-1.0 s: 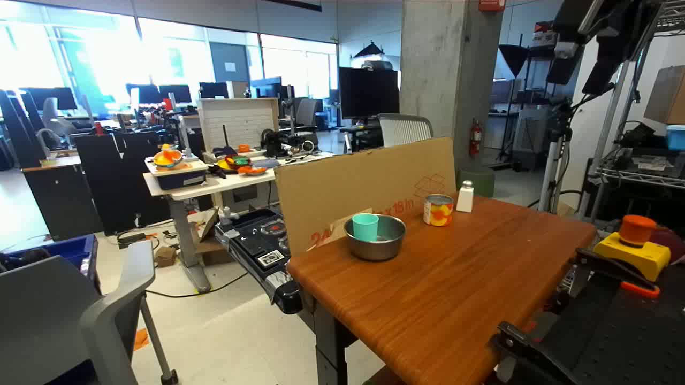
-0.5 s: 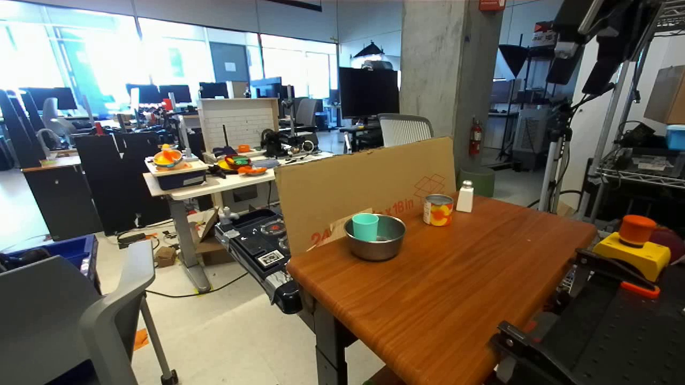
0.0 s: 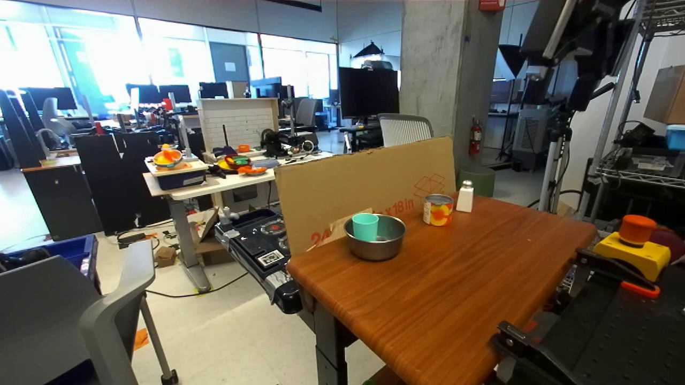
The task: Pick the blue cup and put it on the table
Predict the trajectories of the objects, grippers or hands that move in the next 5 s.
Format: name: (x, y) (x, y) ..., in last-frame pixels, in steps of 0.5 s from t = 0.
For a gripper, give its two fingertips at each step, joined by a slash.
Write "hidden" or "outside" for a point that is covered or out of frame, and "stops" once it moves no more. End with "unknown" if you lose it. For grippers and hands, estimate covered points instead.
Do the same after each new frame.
teal blue cup: (366, 233) (366, 233) (366, 233) (366, 233) (366, 233) (366, 233) (366, 233) (367, 231) (366, 220) (409, 199) (462, 212)
gripper: (572, 111)/(531, 105) (504, 140)/(459, 141) (462, 162)/(418, 165) (431, 179)/(387, 183) (412, 194)/(369, 199) (406, 208)/(364, 215) (404, 216)/(368, 223) (390, 226)/(378, 229) (375, 215)/(373, 215) (418, 186)/(416, 187) (481, 204)/(479, 204)

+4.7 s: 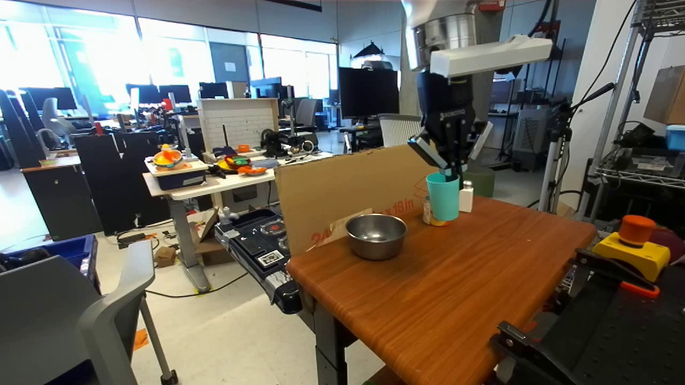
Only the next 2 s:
teal blue cup: (443, 197) (479, 226) (494, 252) (498, 257) (500, 259)
gripper: (456, 189)/(454, 189) (493, 219)/(491, 219) (509, 250)/(507, 250) (522, 250)/(505, 256) (536, 217)/(499, 232)

